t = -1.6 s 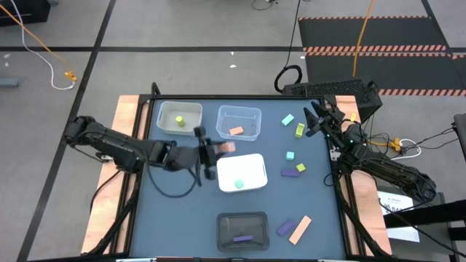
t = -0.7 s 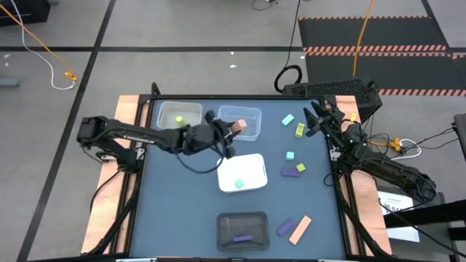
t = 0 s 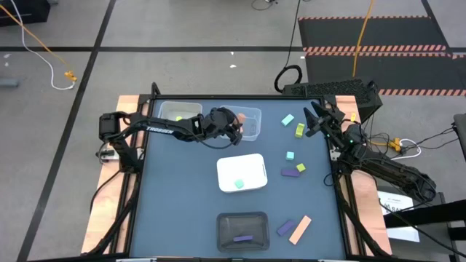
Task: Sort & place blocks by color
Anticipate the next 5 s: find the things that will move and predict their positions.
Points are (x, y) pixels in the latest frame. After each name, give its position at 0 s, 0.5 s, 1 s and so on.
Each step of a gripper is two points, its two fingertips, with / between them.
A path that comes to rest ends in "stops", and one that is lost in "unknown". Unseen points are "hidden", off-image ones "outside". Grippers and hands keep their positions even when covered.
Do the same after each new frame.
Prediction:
salmon orange block: (241, 121) (246, 123) (251, 126) stops
robot's left gripper: (238, 120)/(241, 124) (235, 118)/(242, 125) (241, 140)/(244, 146) (238, 156)/(240, 161) (235, 156)/(237, 162) stops
robot's right gripper: (304, 108)/(311, 103) (307, 106)/(313, 101) (310, 104)/(315, 99) (299, 116)/(307, 112) (295, 136)/(301, 129) (296, 136)/(301, 132) (298, 134)/(298, 134) (295, 138)/(301, 131) (288, 130)/(293, 124) (287, 132)/(292, 126) (288, 130)/(288, 130)

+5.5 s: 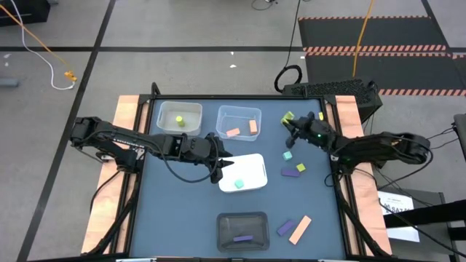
yellow-green arch block: (287, 119) (282, 120) (272, 125) (254, 123) (244, 120) (243, 120) (242, 120) (242, 117) (236, 112) (225, 110) hidden
robot's left gripper: (232, 156)/(234, 162) (234, 148)/(235, 155) (241, 133)/(242, 140) (240, 119)/(243, 135) (240, 114)/(244, 129) (241, 114)/(243, 121) (242, 115)/(243, 122) (239, 114)/(241, 120) (235, 107)/(238, 113) (212, 110)/(216, 115) (178, 113)/(182, 117)
robot's right gripper: (282, 120)/(282, 120) (286, 120)/(286, 119) (275, 130)/(275, 130) (258, 122)/(257, 121) (245, 123)/(245, 122) (245, 124)/(245, 123) (243, 127)/(243, 121) (246, 121)/(247, 113) (262, 117)/(267, 110) (283, 115)/(291, 113) (285, 113)/(292, 111)

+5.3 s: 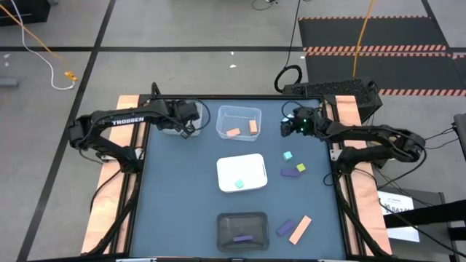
mint green cube: (288, 156) hidden hidden hidden (282, 151) (273, 135) (266, 126) (253, 131) (242, 134) (238, 132) (235, 130)
robot's left gripper: (174, 117)/(179, 121) (171, 114)/(178, 120) (171, 115)/(178, 120) (172, 115)/(177, 120) (172, 116)/(178, 120) (183, 122)/(189, 126) (223, 132)/(226, 138) (237, 163)/(236, 171) (231, 135)/(233, 148) (236, 122)/(240, 137) (237, 123)/(239, 129)
robot's right gripper: (280, 121)/(287, 118) (274, 136)/(279, 131) (276, 153)/(282, 148) (286, 158)/(292, 153) (286, 157)/(289, 154) (265, 135)/(267, 131) (267, 124)/(270, 119) (251, 132)/(251, 128) (244, 132)/(243, 129) (234, 134)/(234, 132) (233, 134)/(233, 131)

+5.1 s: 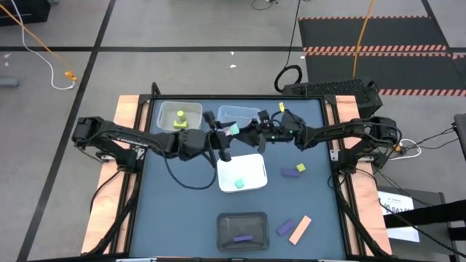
mint green cube: (234, 130) (233, 137) (232, 160) (231, 168) (229, 167) hidden hidden hidden hidden hidden hidden
mint green rectangular block: hidden hidden hidden hidden (288, 119) hidden hidden hidden hidden hidden (263, 95)
robot's left gripper: (236, 123)/(239, 129) (236, 126)/(239, 133) (233, 157)/(234, 164) (234, 167)/(235, 173) (233, 163)/(237, 173) (237, 168)/(240, 175) stops
robot's right gripper: (234, 135)/(233, 132) (247, 135)/(247, 127) (269, 129)/(275, 120) (278, 129)/(279, 119) (288, 126)/(287, 117) (290, 126)/(288, 117) (289, 122)/(287, 114) (285, 118)/(284, 111) (281, 116)/(280, 110) (281, 113)/(282, 112) (265, 95)/(266, 94)

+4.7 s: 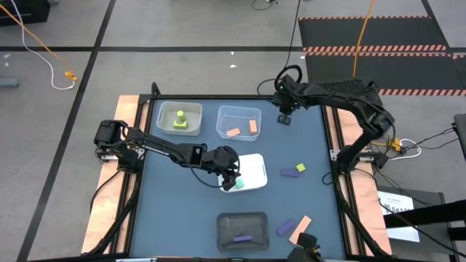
mint green rectangular block: hidden (263, 95) (258, 128) (256, 159) (252, 172) (250, 174) (251, 177) (253, 176) stops
robot's left gripper: (238, 168)/(240, 174) (242, 167)/(244, 173) (244, 167)/(246, 172) (237, 165)/(239, 171) (233, 164)/(236, 169) (236, 173)/(239, 179) (238, 180)/(240, 187) (243, 181)/(245, 188) stops
robot's right gripper: (280, 107)/(280, 106) (260, 99)/(260, 98) (255, 130)/(254, 129) (253, 167)/(253, 166) (248, 176)/(248, 174) (247, 176)/(247, 173) (247, 176)/(248, 166) (252, 172)/(253, 161) (280, 174)/(282, 164) (288, 176)/(291, 167) (288, 174)/(289, 171)

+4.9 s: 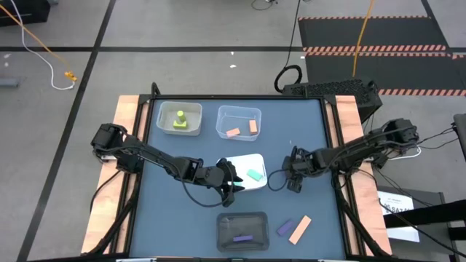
purple rectangular block: hidden (267, 162) (262, 162) (258, 162) (256, 163) (257, 166) (258, 170) (258, 169) (258, 169) stops
robot's left gripper: (243, 181)/(244, 188) (243, 181)/(244, 188) (244, 181)/(246, 188) (245, 178)/(246, 185) (251, 172)/(251, 181) (253, 153)/(257, 166) (256, 160)/(257, 174) (257, 169)/(257, 183) (257, 163)/(258, 177) (257, 163)/(258, 177) (258, 171)/(258, 176)
robot's right gripper: (288, 174)/(289, 170) (266, 166)/(266, 163) (256, 159)/(256, 155) (256, 162)/(256, 158) (256, 163)/(255, 159) (256, 167)/(256, 163) (256, 169)/(256, 165) (257, 170)/(257, 166) stops

